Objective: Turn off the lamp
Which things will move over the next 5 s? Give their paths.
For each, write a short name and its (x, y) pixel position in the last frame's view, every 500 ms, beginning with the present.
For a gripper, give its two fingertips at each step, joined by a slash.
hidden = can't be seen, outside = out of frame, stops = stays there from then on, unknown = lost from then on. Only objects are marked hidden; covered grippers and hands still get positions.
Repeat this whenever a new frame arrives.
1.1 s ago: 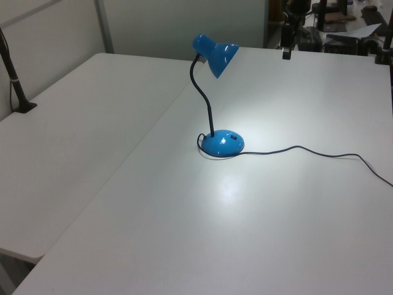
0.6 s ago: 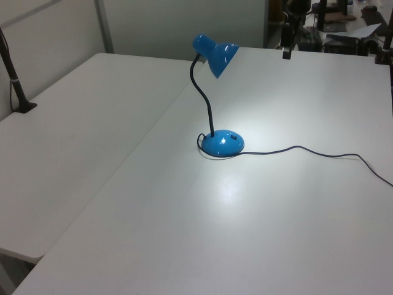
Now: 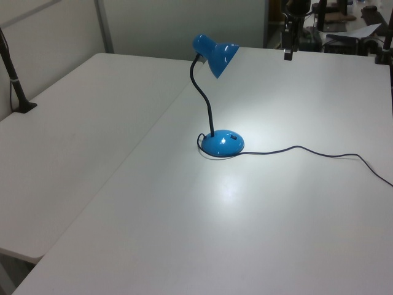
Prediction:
gripper: (293, 51)/(288, 59) (290, 59)/(290, 59) (275, 79)/(275, 79) (258, 104)/(258, 104) (245, 119)/(244, 119) (240, 131)/(240, 131) (237, 134)/(237, 135) (236, 138)/(236, 138) (237, 139)/(237, 139) (245, 140)/(244, 140) (275, 101)/(274, 104)

